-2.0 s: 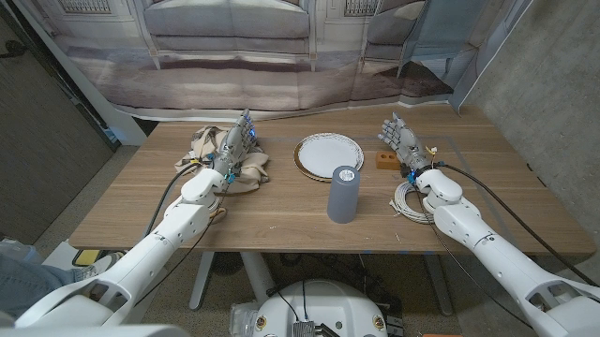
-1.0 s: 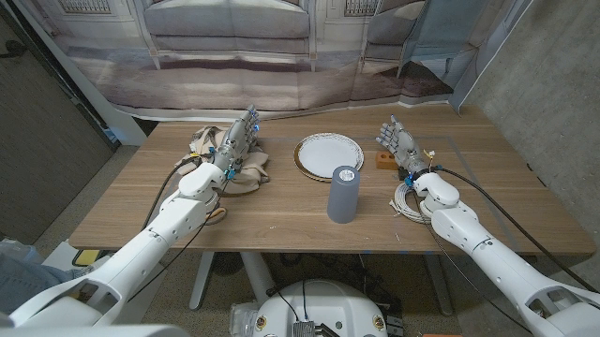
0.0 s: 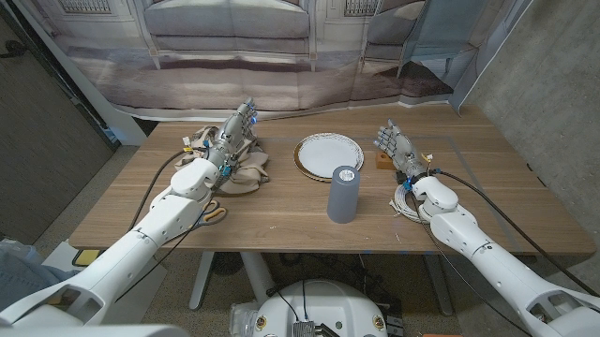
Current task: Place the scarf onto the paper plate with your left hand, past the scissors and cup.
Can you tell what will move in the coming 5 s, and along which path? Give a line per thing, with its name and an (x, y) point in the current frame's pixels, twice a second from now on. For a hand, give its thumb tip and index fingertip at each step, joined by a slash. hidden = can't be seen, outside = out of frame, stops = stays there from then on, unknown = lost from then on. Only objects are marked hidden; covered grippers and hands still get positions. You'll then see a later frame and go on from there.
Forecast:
left robot hand: (250, 98)/(254, 106) (250, 96)/(254, 104) (249, 96)/(253, 103) (248, 96)/(250, 102) (244, 98)/(245, 103) (238, 98)/(240, 102) (235, 98)/(236, 102) (234, 98)/(233, 101) (234, 96)/(230, 98) (233, 96)/(227, 96) (231, 96)/(224, 95)
right robot hand: (389, 119)/(381, 128) (391, 119)/(382, 128) (392, 113)/(382, 122) (392, 111)/(382, 119) (389, 111)/(380, 118) (389, 110)/(380, 117) stops

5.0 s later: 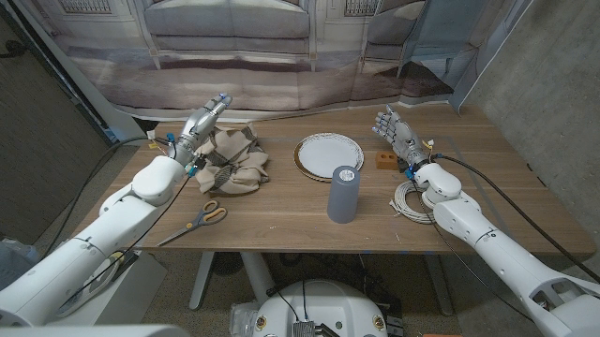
left robot hand: (231, 96)/(224, 95) (233, 97)/(223, 93) (232, 98)/(220, 93) (229, 100)/(216, 94) (225, 102)/(212, 95) (223, 106)/(209, 97) (224, 110)/(207, 100) (223, 109)/(205, 99) (220, 109)/(202, 99) (224, 112)/(206, 103) (228, 116)/(208, 106)
right robot hand: (387, 106)/(378, 114) (386, 107)/(377, 115) (385, 108)/(375, 117) (383, 109)/(374, 118) (382, 110)/(373, 118) (382, 110)/(372, 118) (380, 110)/(370, 118) (377, 111)/(368, 119) stops

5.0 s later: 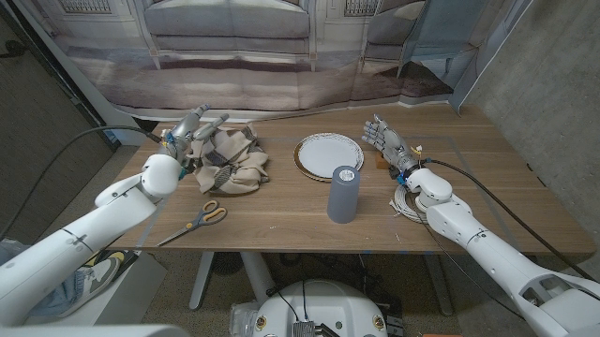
left robot hand: (228, 116)/(208, 106) (232, 119)/(210, 106) (236, 123)/(213, 107) (237, 124)/(211, 107) (238, 128)/(213, 110) (241, 132)/(216, 115) (245, 136)/(220, 120) (248, 139)/(224, 121) (250, 142)/(227, 123) (252, 145)/(229, 125) (254, 149)/(231, 128)

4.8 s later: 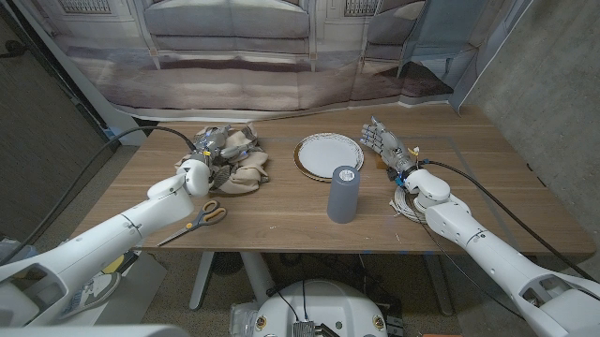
left robot hand: (254, 147)/(231, 126) (254, 151)/(233, 130) (255, 155)/(235, 133) (255, 158)/(237, 136) (254, 161)/(238, 139) (251, 163)/(239, 141) (247, 162)/(239, 143) (243, 161)/(238, 145) (240, 158)/(236, 144) (237, 155)/(234, 142) (235, 151)/(233, 138)

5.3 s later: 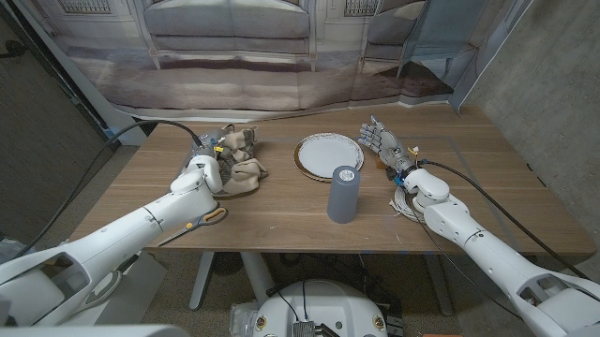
beige plaid scarf: (224, 161) (225, 159) (224, 156) (223, 152) (222, 148) (223, 141) (225, 136) (228, 136) (230, 132) (233, 128) (239, 124)
left robot hand: (234, 148)/(232, 135) (233, 143)/(232, 129) (232, 139)/(230, 124) (228, 132)/(227, 118) (226, 125)/(224, 112) (223, 118)/(222, 105) (224, 112)/(223, 99) (227, 108)/(227, 95) (230, 105)/(231, 92) (235, 102)/(237, 89) (243, 99)/(247, 85)

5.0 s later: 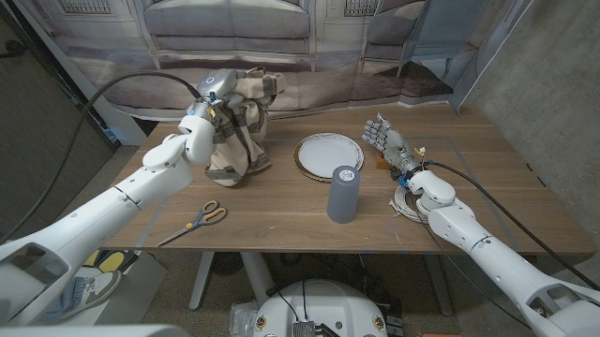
beige plaid scarf: (239, 124) (245, 123) (249, 121) (257, 117) (262, 114) (269, 110) (275, 106) (281, 103) (287, 103) (290, 106) (294, 109)
left robot hand: (243, 99)/(247, 85) (252, 97)/(257, 84) (260, 95)/(264, 82) (268, 91)/(273, 77) (274, 88)/(280, 74) (279, 82)/(286, 68) (284, 76)/(292, 62) (291, 72)/(300, 58) (300, 71)/(308, 58) (306, 74)/(314, 62) (312, 78)/(322, 66)
right robot hand: (379, 113)/(367, 122) (381, 113)/(369, 122) (380, 113)/(369, 122) (382, 114)/(370, 122) (384, 113)/(373, 122) (386, 114)/(375, 122) (387, 115)/(376, 122) (389, 115)/(378, 122) (392, 114)/(381, 122) stops

